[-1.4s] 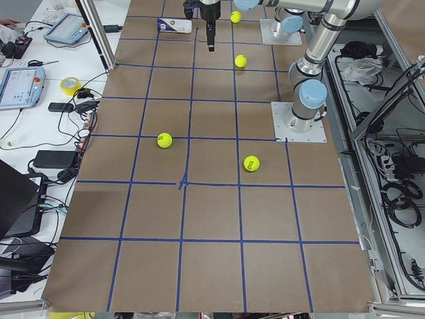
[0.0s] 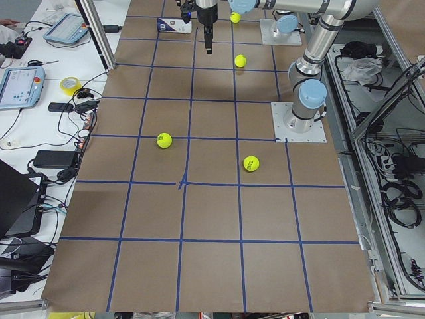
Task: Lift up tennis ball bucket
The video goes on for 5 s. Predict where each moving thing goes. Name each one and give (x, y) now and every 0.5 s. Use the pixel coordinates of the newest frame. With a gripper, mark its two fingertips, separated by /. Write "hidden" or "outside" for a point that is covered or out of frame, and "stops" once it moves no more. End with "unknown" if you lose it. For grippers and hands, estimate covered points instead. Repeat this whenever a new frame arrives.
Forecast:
white and blue tennis ball can: (175, 25) (175, 25) (175, 25) (175, 26) (173, 25) (172, 28) (170, 35) (169, 42) (170, 56) (172, 69) (173, 72)
robot's right gripper: (179, 6)/outside (173, 21)/(177, 13) (175, 30)/(178, 22) (176, 33)/(179, 24) (176, 33)/(178, 26) (174, 30)/(176, 24) (175, 37)/(173, 30) (175, 47)/(168, 41) (176, 59)/(166, 55) (178, 69)/(166, 66) (180, 74)/(168, 72)

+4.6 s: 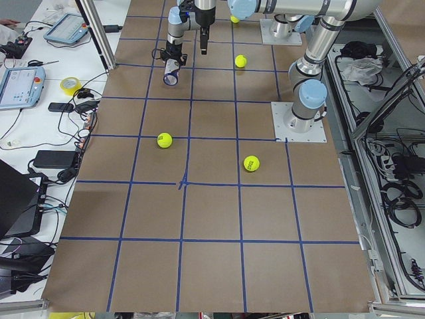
robot's left gripper: (204, 55)/(205, 41) (204, 56)/(205, 42) (204, 56)/(205, 42) (204, 56)/(205, 43) (201, 59)/(203, 45) (189, 67)/(192, 51) (182, 74)/(184, 58) (175, 81)/(177, 64) (171, 86)/(173, 69) stops
robot's right gripper: (178, 70)/(166, 67) (180, 75)/(168, 72) (182, 74)/(167, 71) (178, 54)/(162, 48) (177, 19)/(164, 9) outside outside stops

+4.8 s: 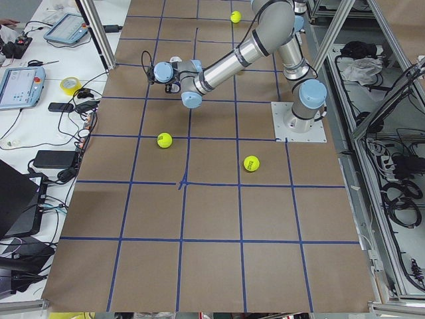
white and blue tennis ball can: (175, 74) (174, 74) (174, 74) (166, 73) (160, 70) (161, 69) (164, 69) (167, 70) stops
robot's left gripper: (170, 88)/(170, 71) (172, 86)/(171, 70) (172, 81)/(171, 76) (164, 77)/(163, 74) (155, 62)/(155, 62) (159, 58)/(159, 58) (162, 58)/(162, 58) (164, 60)/(165, 58) (164, 58)/(166, 48) (167, 46)/(170, 33) (180, 40)/(182, 27)

